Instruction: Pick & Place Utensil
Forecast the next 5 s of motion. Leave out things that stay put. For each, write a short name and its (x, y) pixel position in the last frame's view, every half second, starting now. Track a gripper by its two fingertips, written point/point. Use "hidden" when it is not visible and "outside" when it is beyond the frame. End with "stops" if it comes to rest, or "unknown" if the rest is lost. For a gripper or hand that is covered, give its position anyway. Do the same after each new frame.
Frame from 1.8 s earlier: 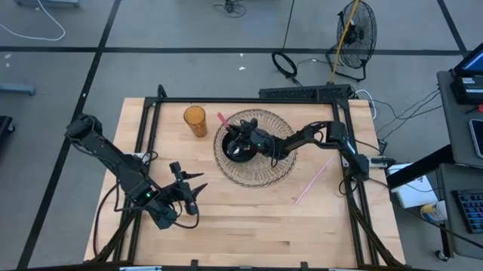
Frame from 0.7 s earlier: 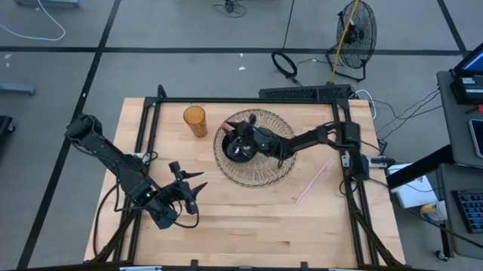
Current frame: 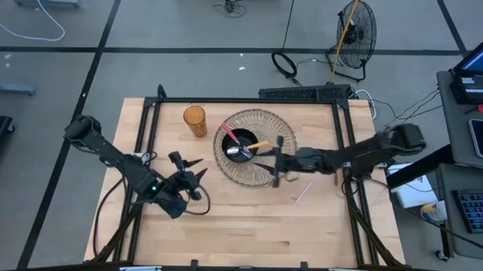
amber plastic cup: (196, 121) (196, 121) (196, 121) (196, 121) (194, 123) (192, 125) (192, 131) (201, 145) (212, 158) (223, 172) (238, 186)
robot's left gripper: (203, 160)/(208, 168) (196, 130)/(201, 138) (198, 120)/(200, 129) (195, 121)/(197, 129) (195, 126)/(195, 126) (194, 130)/(194, 131) (192, 139)/(192, 139) (199, 153)/(199, 154) (202, 166)/(202, 167) (213, 180)/(213, 180) (230, 195)/(230, 196)
robot's right gripper: (253, 162)/(254, 155) (281, 191)/(279, 184) (283, 196)/(281, 189) (283, 196)/(281, 189) (283, 196)/(281, 189) (282, 193)/(280, 187) stops

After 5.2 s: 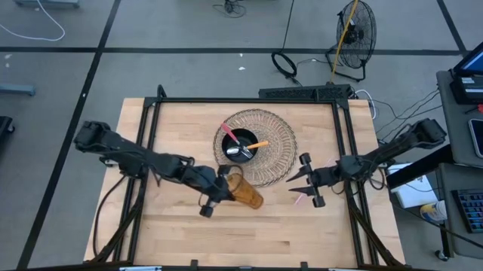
amber plastic cup: (244, 191) (250, 196) (250, 196) (250, 197) (253, 198) (258, 199) stops
robot's left gripper: (235, 198)/(235, 199) (243, 203)/(243, 204) (244, 203)/(243, 205) (245, 204)/(243, 208) (248, 201)/(244, 209) (253, 201)/(249, 208) (254, 199)/(249, 208) (238, 182)/(235, 193) (213, 168)/(213, 180) (207, 166)/(207, 177) (207, 165)/(208, 176)
robot's right gripper: (289, 190)/(286, 182) (291, 189)/(289, 182) (291, 190)/(289, 182) (291, 190)/(289, 182) (290, 190)/(288, 183) (290, 191)/(288, 183) (290, 191)/(288, 184) (287, 195)/(284, 187) (271, 207)/(268, 200) (262, 217)/(258, 210) (261, 219)/(258, 212)

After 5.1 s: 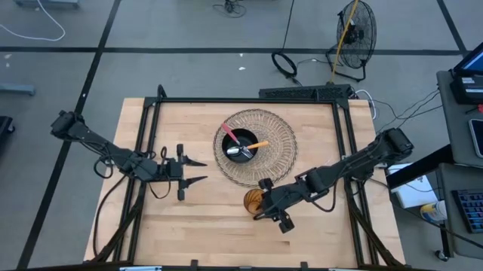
amber plastic cup: (256, 202) (257, 199) (261, 195) (258, 196) (269, 171) (280, 150) (286, 132) (279, 127) (276, 130) stops
robot's right gripper: (260, 218)/(257, 210) (261, 212)/(259, 205) (261, 209)/(260, 207) (262, 207)/(262, 207) (272, 183)/(272, 183) (286, 156)/(286, 156) (286, 140)/(286, 140) (279, 136)/(279, 136) (277, 137)/(277, 137) (277, 141)/(277, 141) (275, 141)/(275, 141)

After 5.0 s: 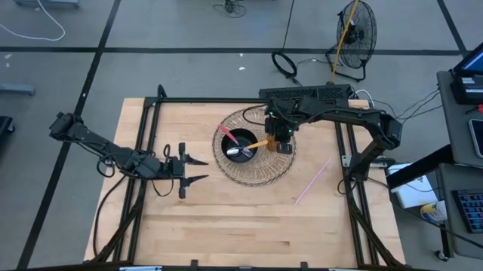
robot's right gripper: (275, 141)/(275, 141) (276, 141)/(276, 141) (276, 141)/(276, 140) (276, 142)/(277, 140) (276, 143)/(277, 138) (278, 139)/(279, 134) (286, 139)/(287, 132) (297, 169)/(296, 162) (306, 191)/(305, 185) (301, 200)/(298, 194) (301, 201)/(298, 196)

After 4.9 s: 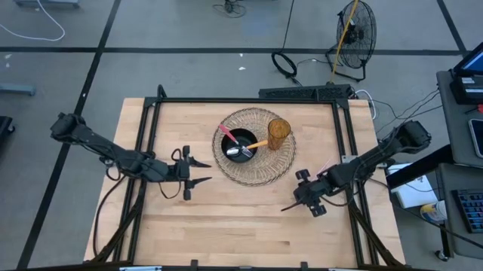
pink straw: (313, 181) (313, 181) (313, 181) (313, 181) hidden hidden (285, 152) (285, 134) (284, 121) (276, 128) (281, 129)
robot's right gripper: (301, 201)/(299, 195) (300, 202)/(297, 197) (299, 201)/(298, 198) (298, 200)/(298, 199) (284, 196)/(284, 196) (275, 176)/(275, 176) (284, 144)/(284, 143) (298, 116)/(298, 115) (288, 109)/(288, 109) (274, 112)/(274, 112) (279, 115)/(280, 115)

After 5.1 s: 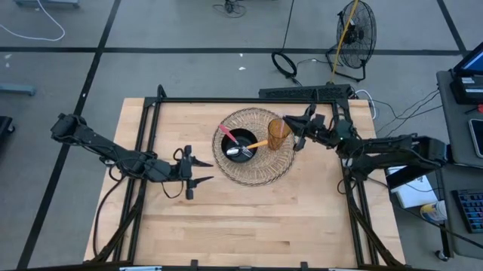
robot's left gripper: (213, 166)/(214, 177) (214, 165)/(215, 176) (214, 165)/(215, 176) (214, 165)/(215, 176) (214, 165)/(215, 176) (214, 165)/(215, 176) (214, 161)/(216, 172) (218, 149)/(219, 160) (208, 143)/(210, 153) (199, 145)/(200, 154) (198, 146)/(199, 155)
robot's right gripper: (282, 116)/(282, 116) (284, 120)/(284, 120) (283, 121)/(284, 119) (286, 119)/(287, 115) (292, 117)/(295, 109) (297, 116)/(300, 105) (294, 142)/(292, 130) (288, 167)/(285, 155) (294, 166)/(292, 154) (294, 168)/(293, 158) (298, 169)/(297, 159)

